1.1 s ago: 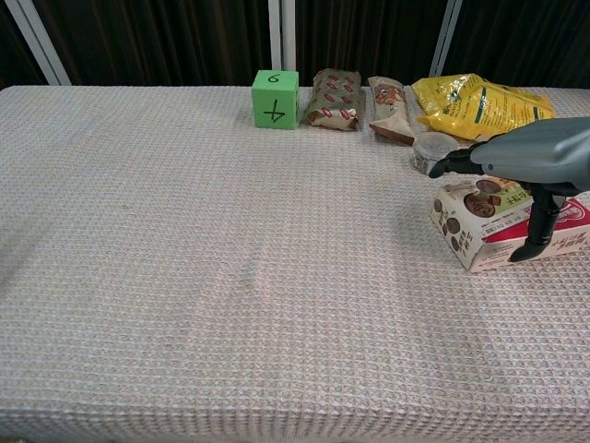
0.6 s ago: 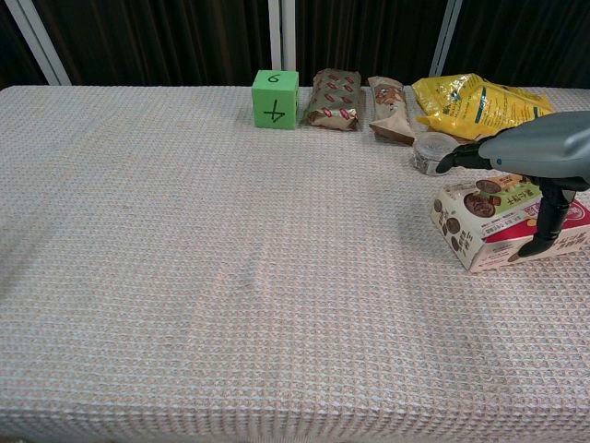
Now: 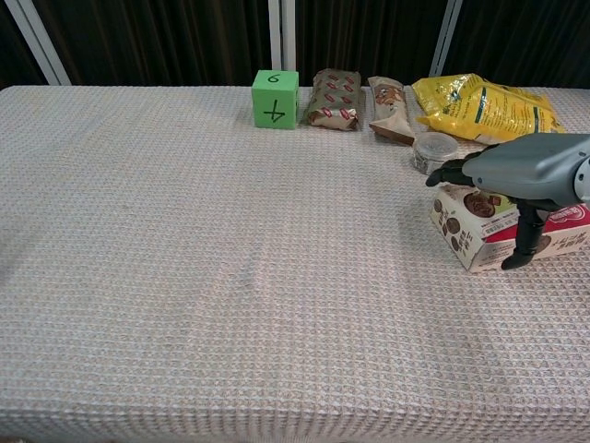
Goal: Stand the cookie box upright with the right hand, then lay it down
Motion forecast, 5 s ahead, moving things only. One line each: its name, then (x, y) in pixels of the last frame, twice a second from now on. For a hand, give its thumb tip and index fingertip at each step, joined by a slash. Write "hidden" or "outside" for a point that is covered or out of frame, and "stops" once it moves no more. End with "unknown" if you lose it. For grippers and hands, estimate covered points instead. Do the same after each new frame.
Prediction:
white and red cookie box: (512, 220) (485, 195) (448, 158) (447, 165) (446, 193) (452, 189) (452, 189) (452, 189) (452, 189) (449, 186) (439, 170)
right robot hand: (502, 268)/(427, 184) (463, 227)/(397, 129) (442, 173)/(408, 57) (458, 163)/(453, 47) (462, 197)/(448, 78) (489, 186)/(477, 49) outside (565, 162)/(480, 45) (489, 194)/(404, 94) (475, 191)/(403, 92) (465, 174)/(412, 64)

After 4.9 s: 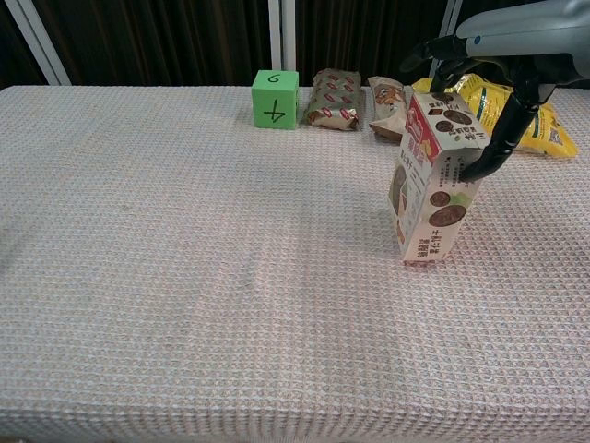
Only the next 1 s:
white and red cookie box: (437, 174) (446, 150) (469, 187)
right robot hand: (460, 178)/(401, 69) (486, 156)/(456, 45) (522, 202)/(488, 92)

